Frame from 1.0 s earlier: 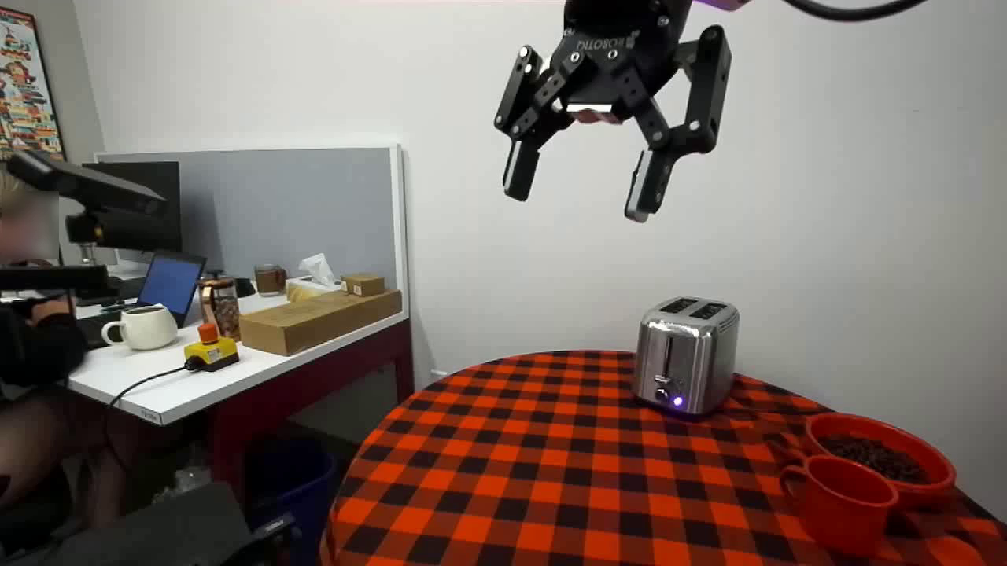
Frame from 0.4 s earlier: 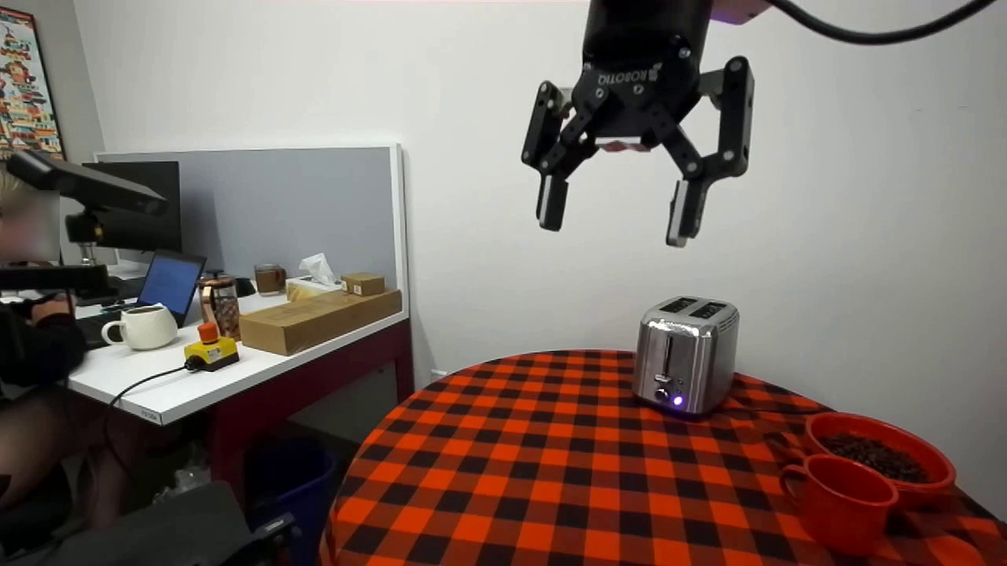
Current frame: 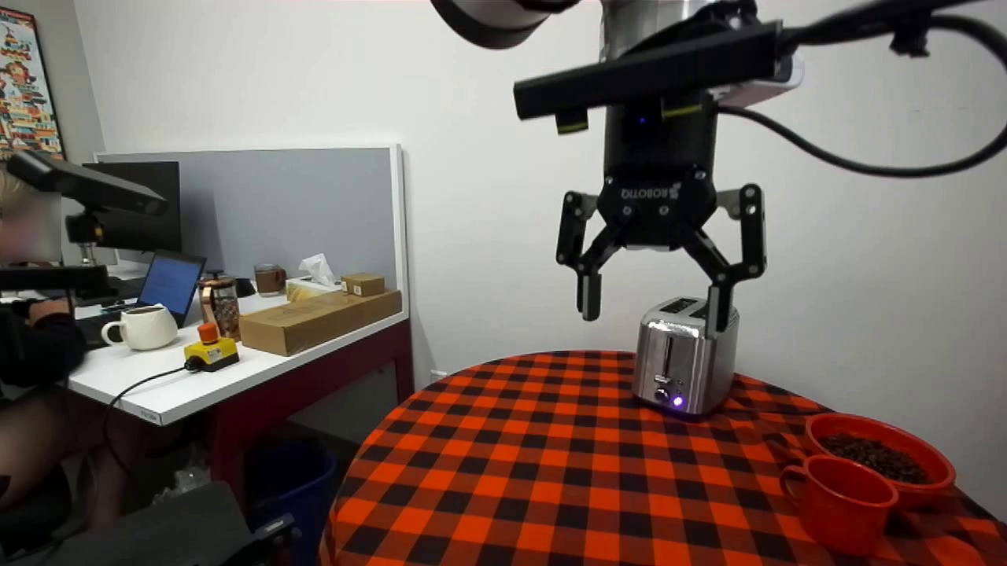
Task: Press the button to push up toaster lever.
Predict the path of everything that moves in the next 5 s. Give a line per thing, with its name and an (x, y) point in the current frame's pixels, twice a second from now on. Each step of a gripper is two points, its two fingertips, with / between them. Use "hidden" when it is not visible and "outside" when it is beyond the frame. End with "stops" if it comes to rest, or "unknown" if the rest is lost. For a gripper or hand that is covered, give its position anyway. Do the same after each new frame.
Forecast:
gripper: (717, 331)/(601, 316) (744, 421)/(638, 407) (750, 427)/(664, 413) (755, 424)/(681, 413) (751, 426)/(683, 414) (744, 440)/(676, 426) (720, 453)/(655, 434) (725, 443)/(662, 431) (742, 425)/(681, 418) (741, 416)/(684, 408) (736, 418)/(681, 410)

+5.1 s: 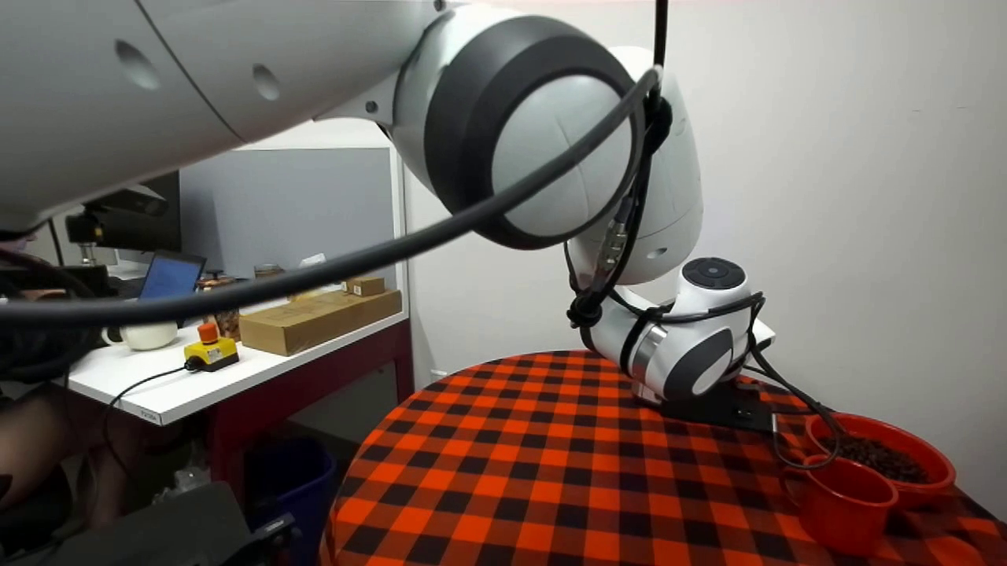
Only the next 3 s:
gripper: (737, 419)/(682, 410) (735, 418)/(681, 409) (735, 417)/(682, 409) (728, 417)/(676, 406) (711, 392)/(661, 378) (666, 367)/(620, 349) (669, 358)/(619, 352)

